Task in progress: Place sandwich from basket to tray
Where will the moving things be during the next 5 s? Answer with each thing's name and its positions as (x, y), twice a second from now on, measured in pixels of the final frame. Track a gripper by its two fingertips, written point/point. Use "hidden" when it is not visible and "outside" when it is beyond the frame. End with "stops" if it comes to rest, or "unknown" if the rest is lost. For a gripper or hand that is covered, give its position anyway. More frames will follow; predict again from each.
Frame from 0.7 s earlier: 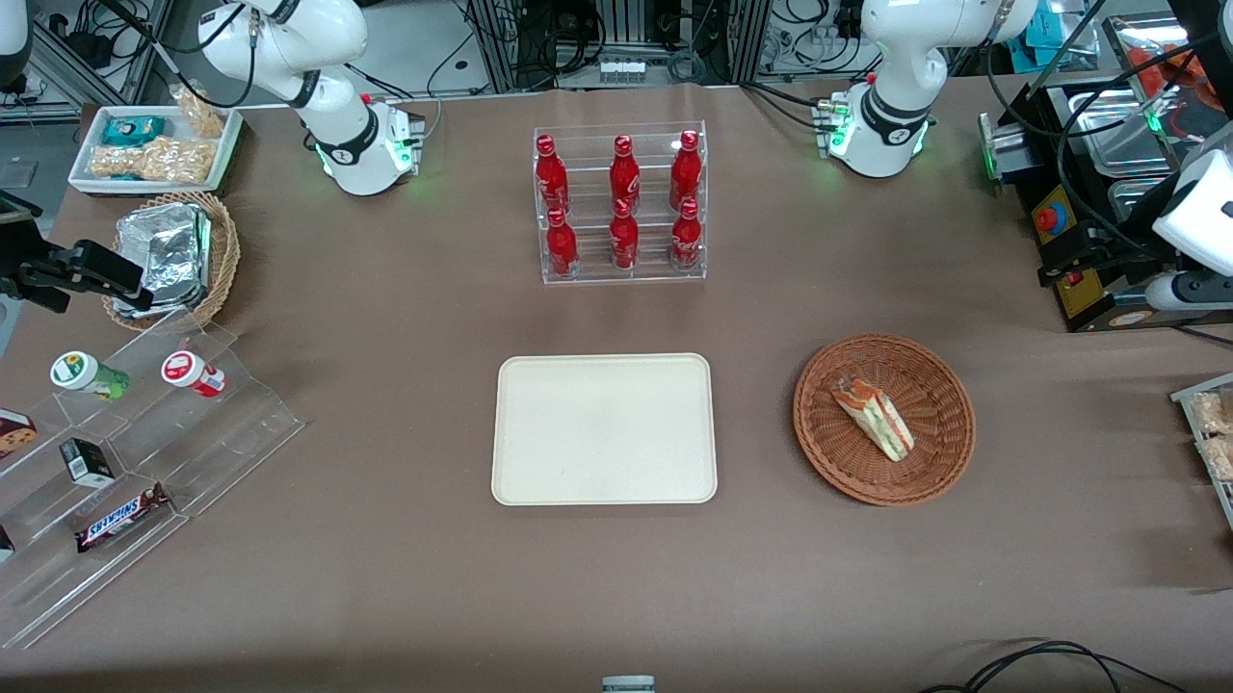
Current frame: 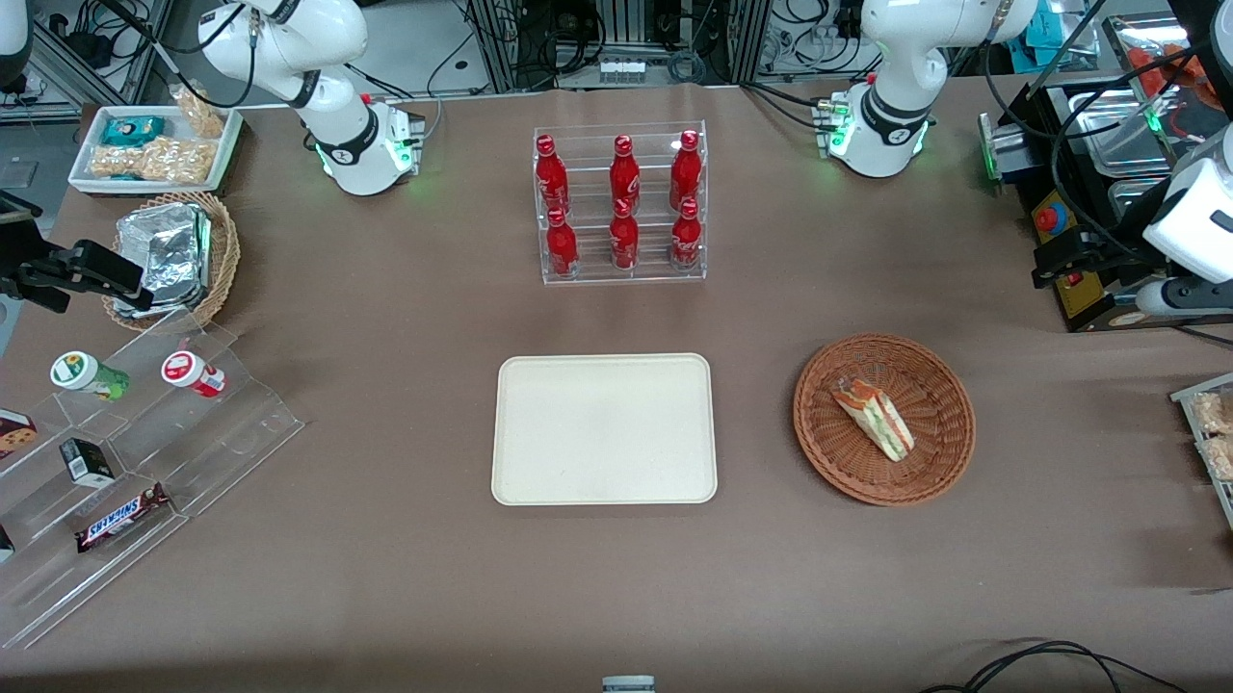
wrapped triangular sandwich: (873, 418) (873, 418) (873, 418) (873, 418) (873, 418) (873, 418) (826, 422) (767, 427) (651, 431) (627, 431) (610, 431)
gripper: (1037, 282)/(1116, 279) (1019, 294)/(1093, 290) (954, 365)/(1017, 355) (873, 404)/(919, 373) (856, 423)/(894, 387) (862, 416)/(881, 397) (883, 396)/(889, 390) (761, 405)/(769, 400) (649, 409)/(656, 408) (606, 402)/(613, 402) (607, 409)/(617, 408)

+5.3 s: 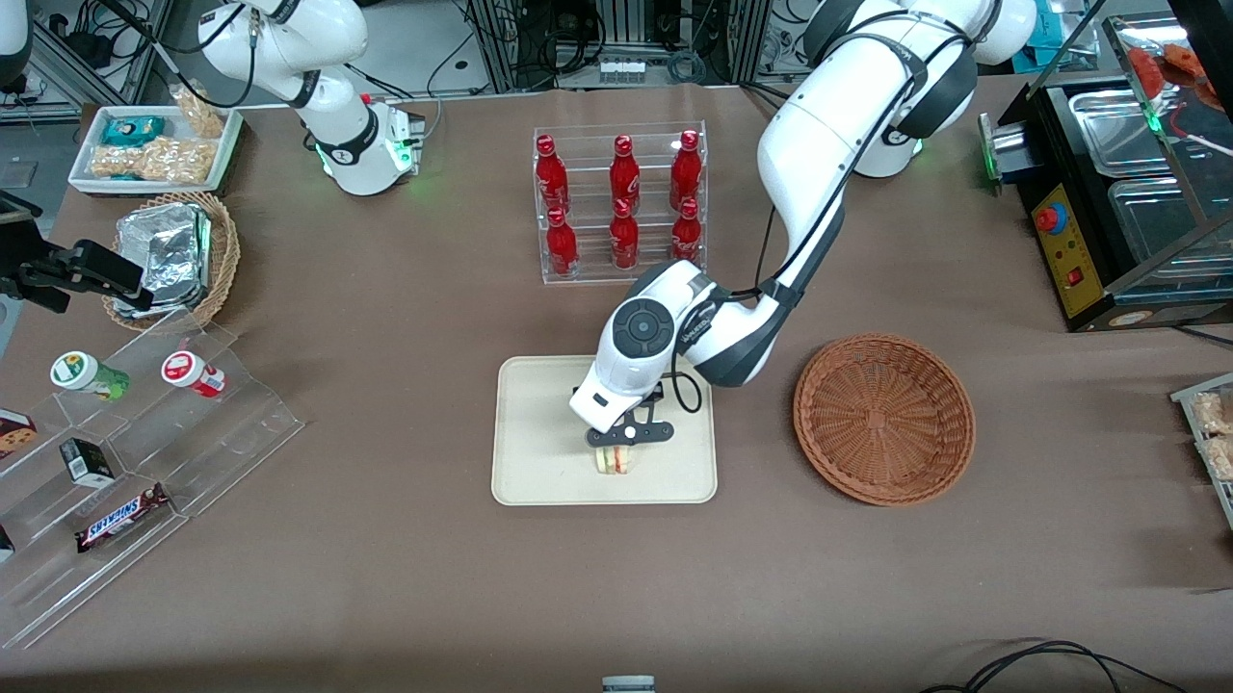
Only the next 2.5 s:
gripper: (600, 410)/(624, 408) (577, 404)/(634, 399) (645, 352)/(710, 340) (782, 373)/(849, 355) (907, 318)/(980, 310) (990, 286)/(1067, 282)

